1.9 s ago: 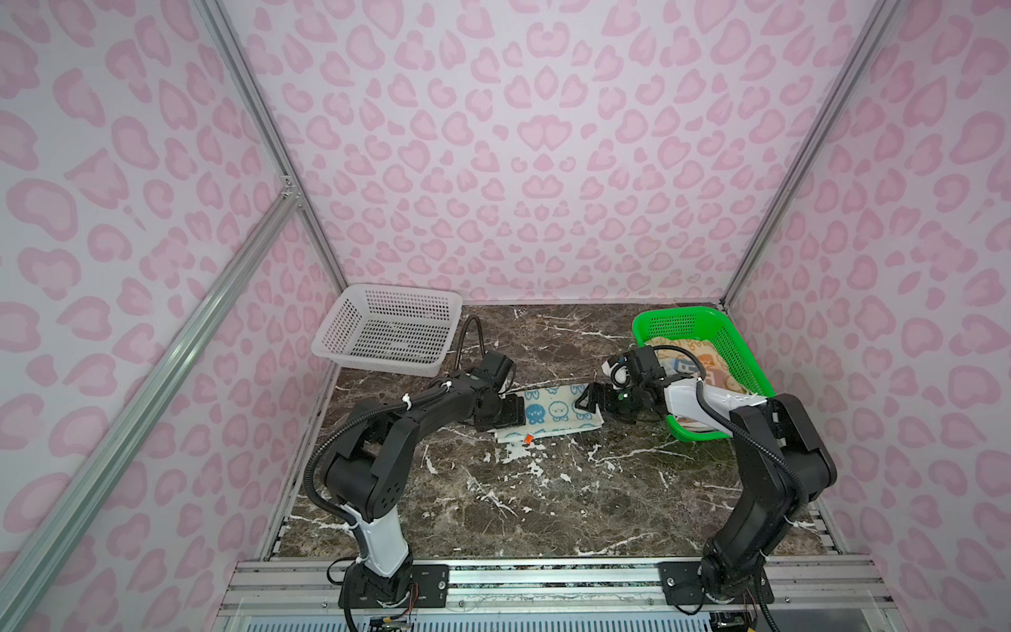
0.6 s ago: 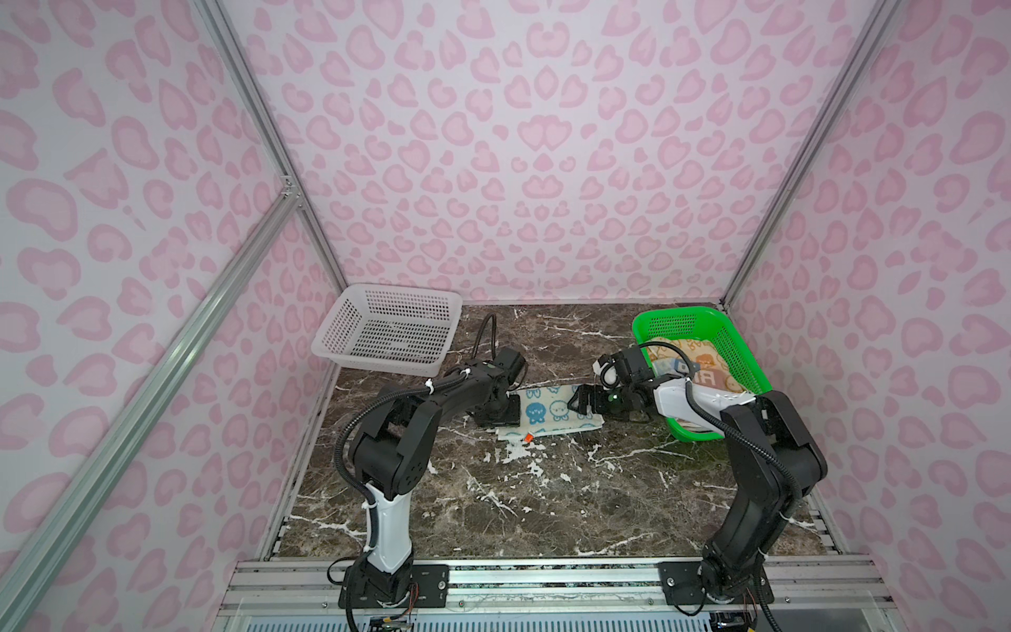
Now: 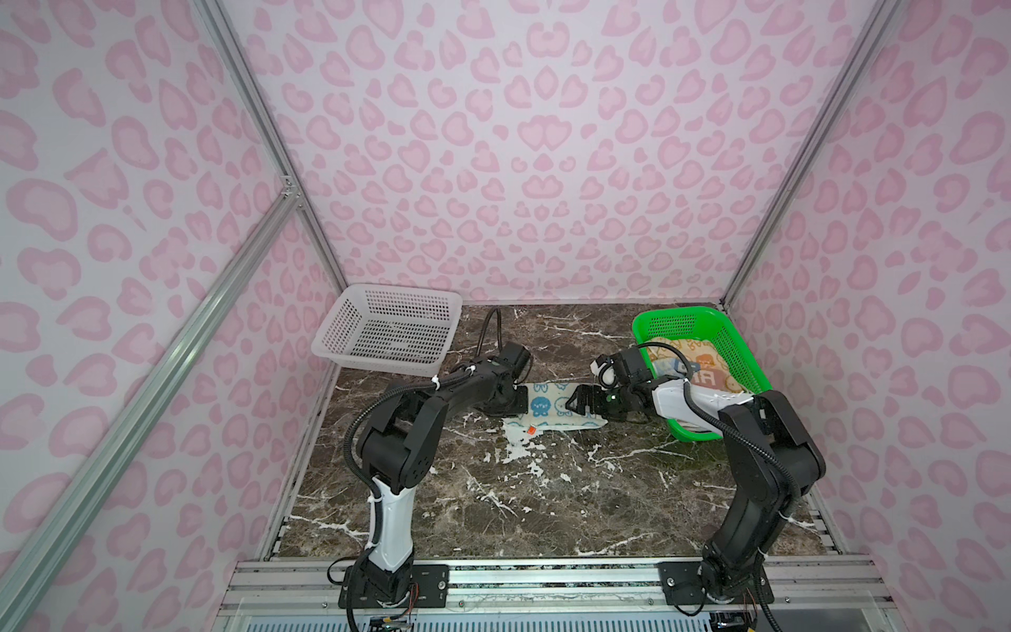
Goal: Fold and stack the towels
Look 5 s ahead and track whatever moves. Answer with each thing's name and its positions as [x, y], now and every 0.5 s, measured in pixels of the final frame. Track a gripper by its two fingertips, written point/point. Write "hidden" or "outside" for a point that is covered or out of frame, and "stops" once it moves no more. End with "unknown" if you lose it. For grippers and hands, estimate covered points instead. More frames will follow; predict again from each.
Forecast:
cream towel with blue figures: [554, 408] [506, 375] [459, 345] [446, 337] [434, 333] [418, 335] [408, 340] [398, 340] stops
robot's left gripper: [514, 414]/[516, 414] [479, 379]/[481, 380] [437, 320]/[439, 321] [406, 311]/[408, 312] [389, 313]/[390, 314] [375, 330]/[377, 330] [368, 327]/[370, 328] [361, 311]/[392, 326] [476, 284]/[504, 306] [575, 293]/[607, 320] [585, 301]/[614, 328]
robot's right gripper: [566, 407]/[594, 413] [556, 379]/[584, 383] [527, 350]/[556, 350] [518, 349]/[548, 349] [507, 341]/[536, 339] [505, 343]/[533, 341] [506, 345]/[535, 343] [540, 333]/[572, 332] [666, 348]/[701, 366] [703, 373]/[729, 394] [703, 373]/[714, 383]

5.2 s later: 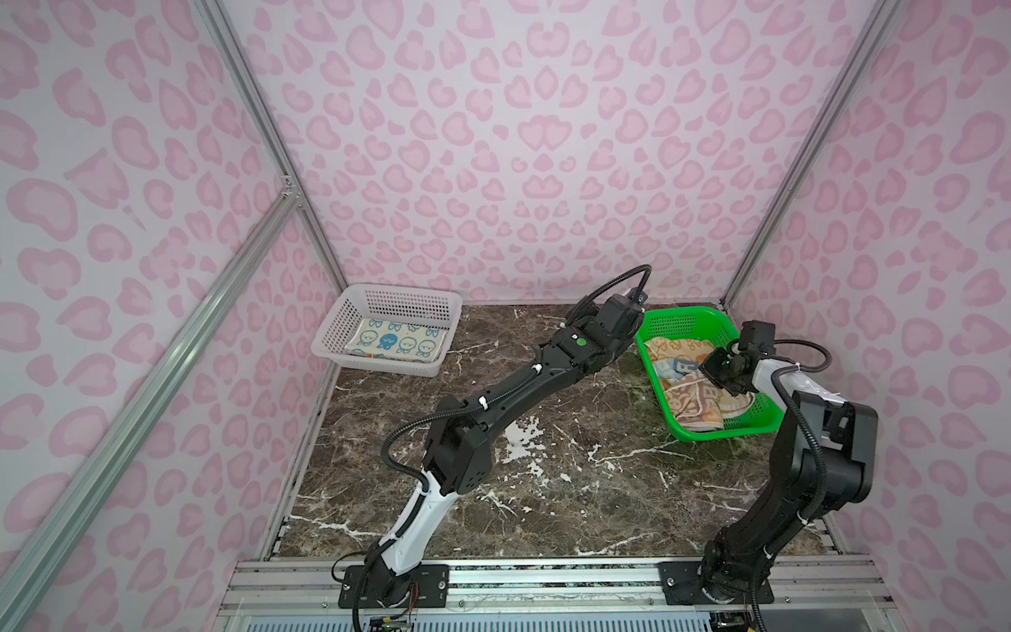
striped RABBIT lettered towel: [701, 390] [695, 374] [562, 318] [554, 403] [549, 404] [550, 400] [558, 387] stops
robot's left gripper: [585, 304]/[614, 331] [568, 311]/[600, 334] [474, 326]/[518, 331] [462, 381]/[504, 385] [466, 399]/[506, 397] [473, 411]/[512, 409] [479, 415]/[517, 413] [484, 416]/[522, 415] [483, 418]/[520, 418] [491, 417]/[518, 418] [493, 417]/[512, 417]
robot's right gripper: [705, 372]/[707, 373] [682, 320]/[683, 321] [607, 283]/[608, 283] [591, 368]/[616, 372] [562, 423]/[577, 420] [574, 435]/[578, 434] [596, 413]/[610, 412] [587, 420]/[598, 420] [591, 418]/[592, 418] stops

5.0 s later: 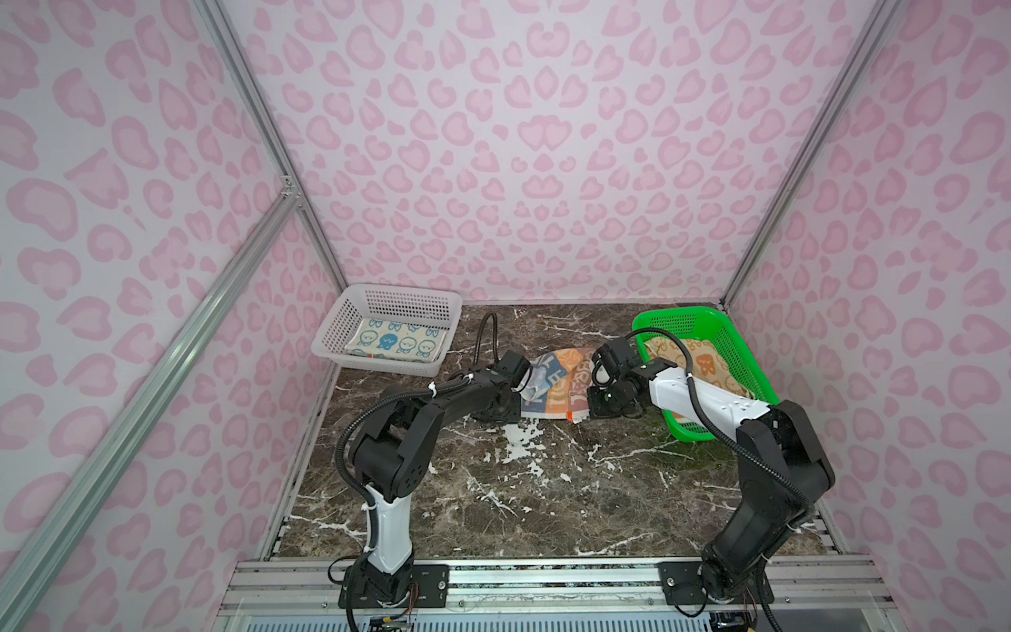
striped RABBIT lettered towel: [558, 386] [558, 387] [557, 386] [554, 385] [551, 376] [545, 357] [548, 359] [551, 382] [548, 402] [549, 419] [547, 399]
robot's left gripper: [493, 417]/[512, 417] [497, 412]/[512, 412] [498, 411]/[511, 410] [504, 405]/[505, 405] [498, 345]/[499, 344] [484, 276]/[487, 275] [467, 285]/[470, 284] [491, 301]/[493, 300] [494, 327]/[496, 326] [499, 412]/[500, 411] [498, 384]/[500, 384]
robot's right gripper: [592, 411]/[593, 411] [592, 416]/[593, 416] [592, 415]/[593, 415] [592, 413]/[593, 413] [597, 359]/[598, 359] [610, 297]/[611, 297] [635, 283]/[636, 283] [612, 302]/[613, 302] [597, 329]/[597, 330] [594, 412]/[595, 413] [589, 387]/[590, 387]

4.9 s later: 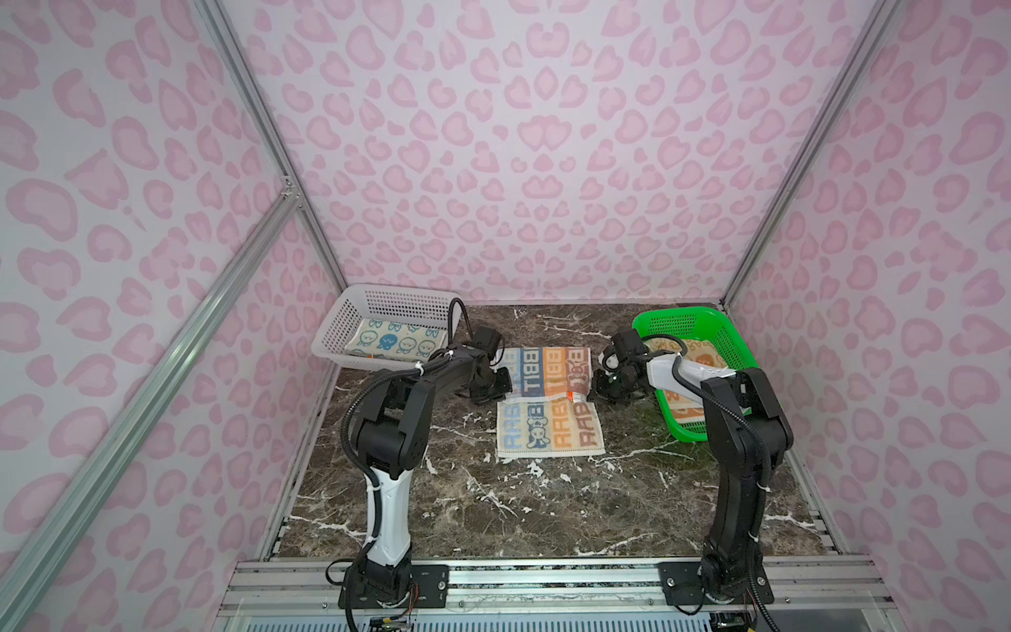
striped RABBIT lettered towel: [548, 403] [543, 386] [543, 392] [542, 386] [542, 382] [541, 389] [540, 393] stops
robot's left gripper: [503, 398]/[504, 397] [497, 361]/[498, 361] [497, 391]/[499, 391] [498, 425]/[500, 424] [495, 392]/[497, 392] [492, 415]/[493, 414] [491, 424]/[493, 424] [492, 412]/[494, 411] [489, 417]/[491, 417] [485, 427]/[495, 425] [477, 386]/[509, 379]
robot's right gripper: [589, 399]/[589, 399] [591, 359]/[591, 359] [596, 393]/[597, 394] [592, 423]/[593, 423] [594, 393]/[594, 393] [593, 419]/[594, 419] [590, 430]/[590, 430] [589, 418]/[590, 419] [589, 427]/[590, 428] [586, 436]/[587, 436] [580, 383]/[609, 390]

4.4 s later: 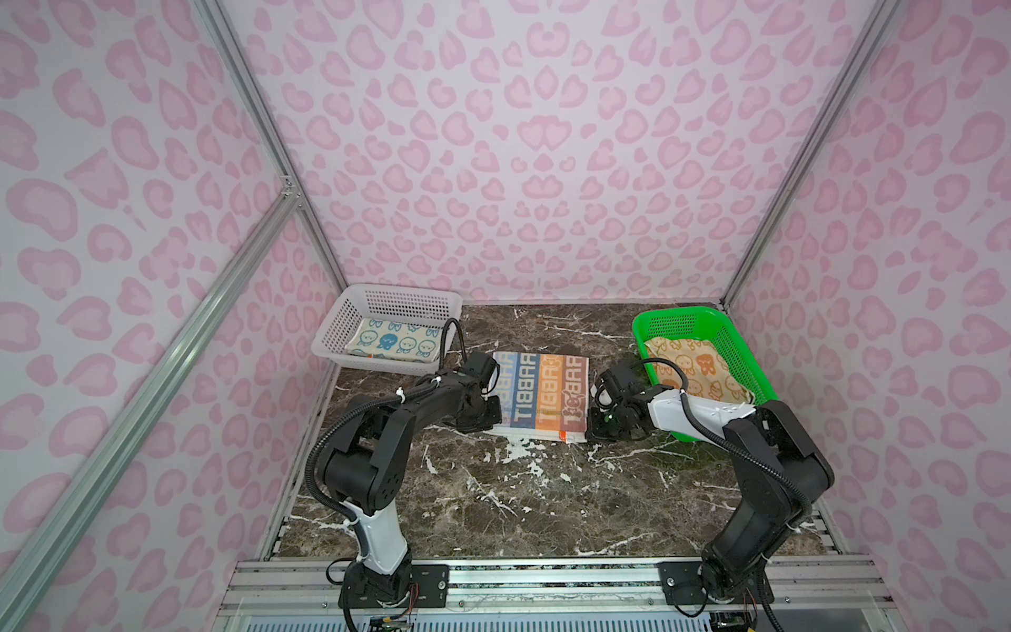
robot's left gripper: [489, 426]/[491, 426] [475, 398]/[507, 392] [498, 352]/[529, 339] [502, 371]/[531, 357] [501, 378]/[532, 366] [485, 342]/[521, 342] [500, 325]/[533, 341] [486, 315]/[517, 331] [480, 326]/[515, 337] [492, 351]/[518, 353] [493, 361]/[509, 360]
robot's right gripper: [586, 436]/[587, 436] [577, 399]/[604, 403] [565, 342]/[589, 355] [557, 348]/[578, 361] [557, 357]/[582, 364] [572, 356]/[598, 356] [580, 363]/[593, 362] [582, 364]/[583, 364] stops

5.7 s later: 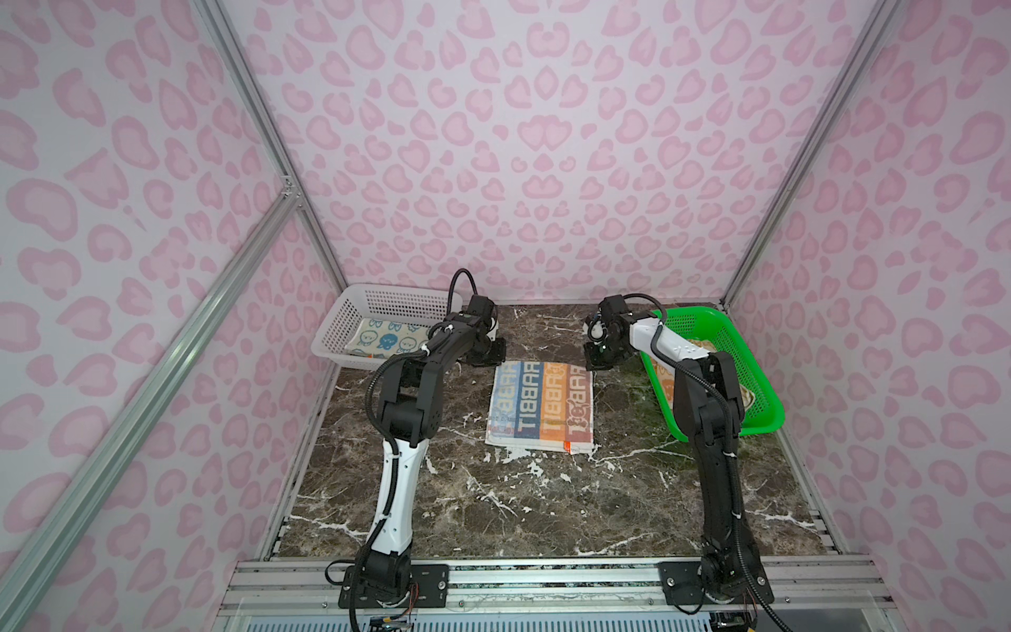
robot's left gripper: [498, 364]/[502, 364] [500, 364]/[501, 364] [491, 347]/[492, 347] [483, 378]/[484, 378] [486, 422]/[486, 421] [486, 406]/[487, 405] [482, 423]/[483, 423] [475, 414]/[505, 408] [499, 418]/[531, 406] [495, 430]/[529, 420] [480, 414]/[515, 407]
robot's right gripper: [587, 368]/[588, 368] [587, 363]/[588, 363] [583, 357]/[584, 357] [583, 385]/[584, 385] [586, 433]/[587, 433] [585, 415]/[585, 415] [583, 437]/[584, 437] [569, 425]/[588, 422] [547, 427]/[571, 429] [554, 425]/[579, 429] [566, 423]/[597, 422]

